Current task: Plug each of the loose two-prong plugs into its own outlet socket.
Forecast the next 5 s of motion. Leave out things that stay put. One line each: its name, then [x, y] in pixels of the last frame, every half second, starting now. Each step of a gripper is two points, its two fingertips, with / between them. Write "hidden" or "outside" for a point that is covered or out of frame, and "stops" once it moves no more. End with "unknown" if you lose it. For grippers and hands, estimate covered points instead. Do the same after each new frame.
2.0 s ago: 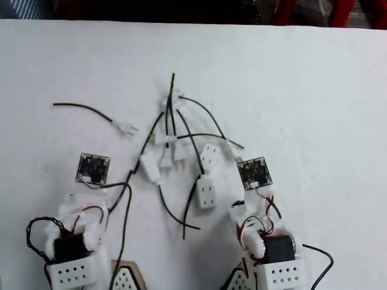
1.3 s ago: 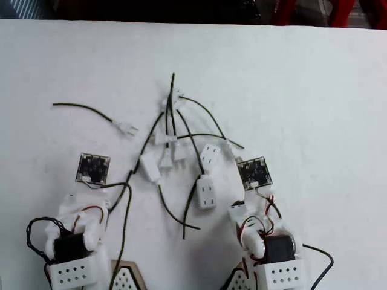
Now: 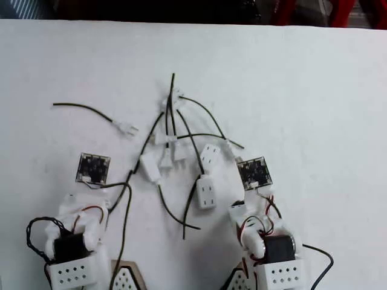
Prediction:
white two-prong plug with cord: [232, 151] [232, 151] [232, 151] [232, 151] [232, 151] [231, 151] [231, 150] [230, 150] [230, 150] [234, 139] [228, 138]
left gripper: [104, 209]/[111, 211] [104, 209]/[111, 211] [104, 209]/[111, 211] [104, 209]/[111, 211] [104, 209]/[111, 211] [104, 209]/[111, 211] [104, 209]/[111, 211] [104, 209]/[111, 211] [104, 209]/[111, 211] [104, 209]/[111, 211] [106, 195]/[116, 197]
right gripper: [237, 201]/[244, 201] [238, 201]/[244, 201] [255, 176]/[261, 176] [235, 161]/[243, 159] [218, 149]/[232, 143] [212, 141]/[240, 138] [219, 152]/[243, 146] [223, 153]/[237, 148] [223, 153]/[236, 148] [228, 145]/[240, 139] [222, 143]/[234, 138]

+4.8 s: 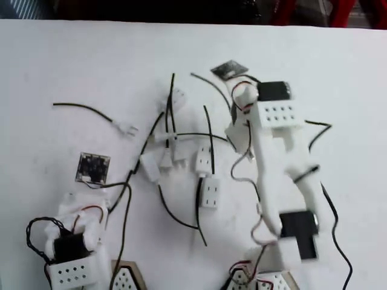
white two-prong plug with cord: [236, 133] [214, 144] [192, 156] [188, 162] [185, 168] [183, 175] [209, 158] [215, 156] stops
white outlet socket with cord: [151, 168] [151, 168] [151, 168] [151, 168] [151, 168] [151, 168] [151, 168] [151, 168] [152, 168] [156, 168] [162, 169]
left gripper: [104, 209]/[111, 211] [108, 173]/[124, 176] [112, 138]/[138, 141] [134, 136]/[162, 145] [156, 140]/[181, 157] [165, 151]/[187, 178] [112, 138]/[141, 146] [121, 152]/[158, 162] [115, 152]/[149, 159] [119, 152]/[151, 160] [148, 159]/[178, 173]
right gripper: [231, 140]/[243, 134] [209, 148]/[221, 143] [186, 156]/[199, 151] [179, 164]/[191, 158] [173, 174]/[185, 165] [171, 179]/[183, 170] [194, 151]/[204, 148] [201, 147]/[211, 144] stops

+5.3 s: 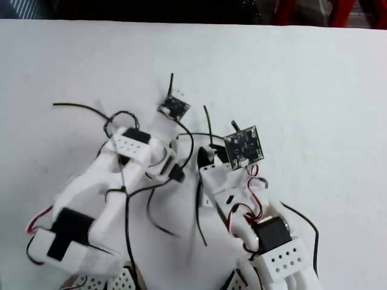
white outlet socket with cord: [161, 170] [158, 174] [147, 172] [135, 170] [126, 169] [131, 172] [136, 174] [138, 175] [139, 175] [143, 176] [146, 178]
white two-prong plug with cord: hidden [176, 159] [168, 161] [159, 164] [154, 166] [160, 171] [166, 176] stops
white two-prong plug with cord: [183, 153] [191, 154] stops
left gripper: [152, 163]/[182, 179] [153, 162]/[171, 171] [136, 157]/[151, 165] [120, 152]/[132, 159] [109, 150]/[119, 157] [125, 164]/[134, 172] [140, 178]/[149, 188] [143, 181]/[153, 193] [142, 182]/[155, 195] [134, 167]/[150, 181] [137, 170]/[153, 183]

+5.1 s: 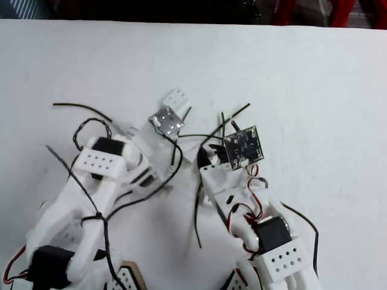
white two-prong plug with cord: [215, 156] [215, 156] [215, 156] [215, 156] [215, 156] [205, 161] [177, 163] [158, 155] [153, 156] [149, 157] [149, 158]
white outlet socket with cord: [146, 178] [146, 178] [146, 178] [148, 178] [142, 170] stops
left gripper: [138, 170]/[154, 184] [138, 169]/[154, 182] [135, 172]/[157, 188] [135, 172]/[155, 186] [126, 167]/[150, 182] [113, 162]/[135, 171] [97, 165]/[117, 163] [94, 166]/[114, 159] stops
right gripper: [201, 147]/[211, 144] [201, 147]/[211, 144] [201, 147]/[211, 144] [201, 147]/[211, 144] [201, 147]/[211, 144] [190, 153]/[200, 150] [165, 159]/[175, 154] [150, 156]/[160, 149] [147, 158]/[156, 151] [143, 160]/[153, 153] [143, 161]/[153, 154]

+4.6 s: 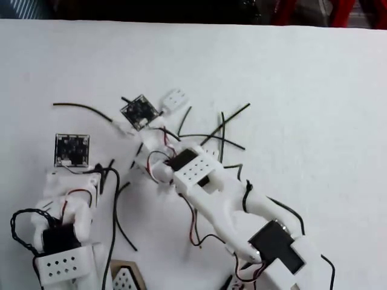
white two-prong plug with cord: [148, 158] [149, 159] [150, 161] [153, 164] [178, 124] [214, 74] [227, 65] [226, 73] stops
white outlet socket with cord: [142, 170] [143, 170] [143, 172] [147, 175] [167, 131] [203, 76] [217, 67] [216, 77] stops
right gripper: [143, 161]/[152, 153] [144, 162]/[153, 154] [144, 164]/[154, 157] [147, 167]/[157, 159] [171, 123]/[183, 119] [209, 71]/[220, 72] [222, 63]/[233, 66] [217, 72]/[233, 73] [210, 76]/[239, 72] [184, 117]/[210, 114] [177, 150]/[204, 142]

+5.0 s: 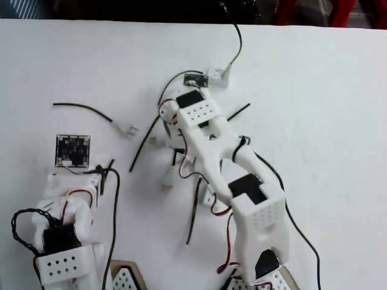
white outlet socket with cord: [207, 161] [199, 165] [204, 163] [206, 163] [203, 165] stops
white two-prong plug with cord: [191, 155] [191, 155] [194, 155] [197, 156] [200, 152] [255, 142] hidden hidden [253, 176] [248, 184] [247, 191]
white two-prong plug with cord: [163, 140] [163, 141] [163, 141] [163, 142] [164, 144] [182, 138] [182, 138] [181, 138] [180, 138] stops
right gripper: [177, 150]/[204, 142] [180, 153]/[204, 146] [179, 156]/[201, 150] [190, 159]/[203, 153] [191, 155]/[206, 151] [246, 144]/[260, 142] [258, 143]/[272, 142] [271, 142]/[284, 143] [258, 158]/[271, 158] [241, 179]/[255, 177] [239, 187]/[254, 185]

